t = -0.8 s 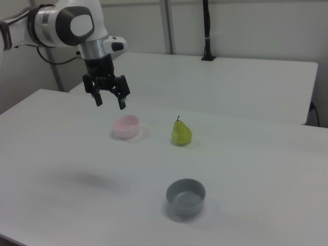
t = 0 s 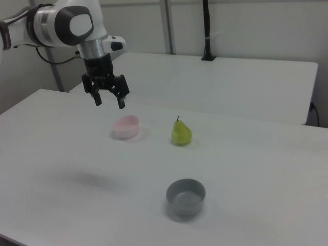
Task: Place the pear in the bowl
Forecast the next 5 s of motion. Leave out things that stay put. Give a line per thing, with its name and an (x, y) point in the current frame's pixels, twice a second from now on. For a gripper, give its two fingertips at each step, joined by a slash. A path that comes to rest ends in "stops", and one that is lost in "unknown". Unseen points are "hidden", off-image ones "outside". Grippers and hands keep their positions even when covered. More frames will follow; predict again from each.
green pear: (181, 133) (181, 133) (181, 133) (181, 133) (181, 133) (181, 133) (181, 133) (181, 133) (181, 127) (180, 120) (179, 114)
gripper: (122, 108)/(101, 105) (127, 109)/(106, 106) (150, 112)/(129, 109) (168, 120)/(149, 117) (178, 122)/(159, 120) (184, 126)/(165, 125) (190, 133)/(170, 133) (190, 134)/(171, 134) (189, 135)/(173, 134) (190, 130)/(174, 130) (186, 116)/(170, 117)

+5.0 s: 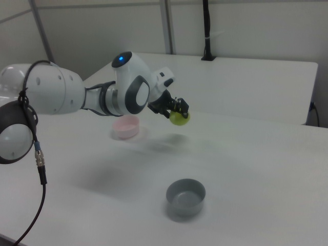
green pear: (179, 114) (160, 112) (143, 111) (133, 112) (127, 112) (126, 117) (126, 120) (125, 123) stops
gripper: (187, 117)/(171, 117) (166, 114)/(150, 114) (149, 115)/(134, 113) (134, 112)/(119, 111) (132, 114)/(118, 115) (132, 118)/(118, 118) (132, 119)/(117, 119) (130, 116)/(114, 115) (129, 108)/(114, 107) (120, 103)/(102, 101) (120, 103)/(99, 101)

